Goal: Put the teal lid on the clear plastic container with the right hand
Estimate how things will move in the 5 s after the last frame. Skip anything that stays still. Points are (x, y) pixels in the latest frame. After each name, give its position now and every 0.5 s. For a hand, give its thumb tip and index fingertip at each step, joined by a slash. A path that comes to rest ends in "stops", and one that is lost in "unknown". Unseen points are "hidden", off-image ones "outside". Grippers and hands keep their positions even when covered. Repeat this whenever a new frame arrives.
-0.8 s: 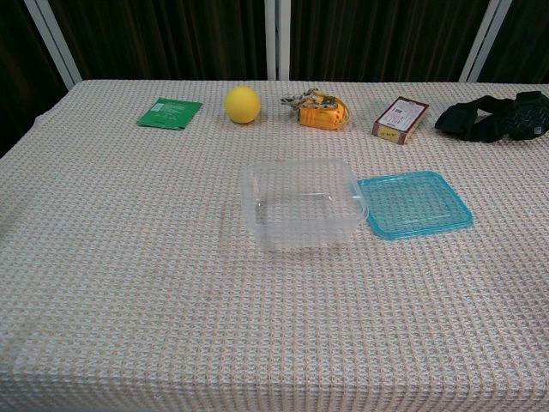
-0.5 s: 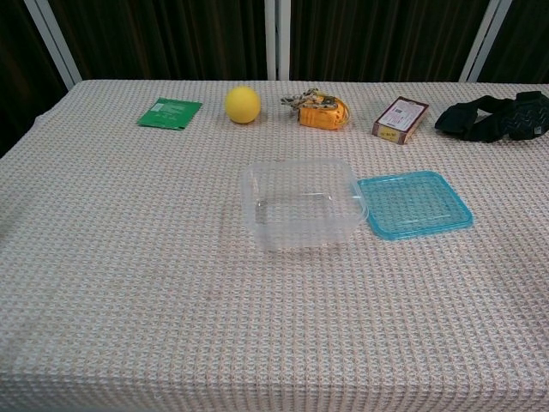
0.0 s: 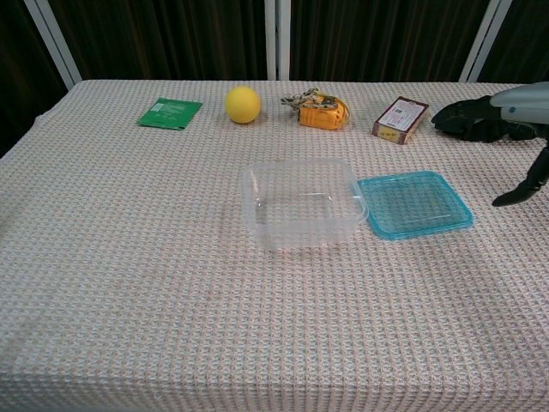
teal plastic lid: (413, 204) (413, 204) (413, 204) (413, 204) (422, 184) (381, 169) (335, 174) (308, 189) (306, 186) (303, 186) (302, 190)
right robot hand: (493, 203)/(432, 121) (436, 229)/(375, 161) (428, 237)/(370, 170) (426, 238)/(372, 175) (435, 219)/(384, 153) (396, 208)/(340, 135) (347, 215)/(294, 140) (314, 229)/(271, 156) (309, 225)/(271, 153) (305, 224)/(271, 153) (302, 228)/(271, 156)

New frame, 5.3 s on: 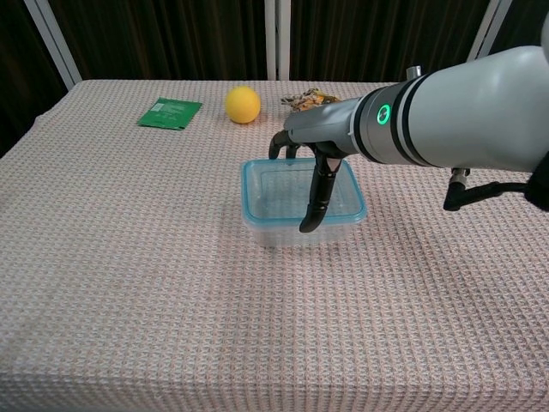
right robot hand: (302, 230)/(272, 158) (299, 231)/(267, 150) (306, 231)/(268, 149) (317, 232)/(257, 145) (314, 265)/(248, 183) (306, 288)/(241, 210) (301, 267)/(240, 190) (292, 245)/(238, 171) (278, 236)/(231, 169) (281, 239)/(235, 170) (390, 178)/(346, 69)

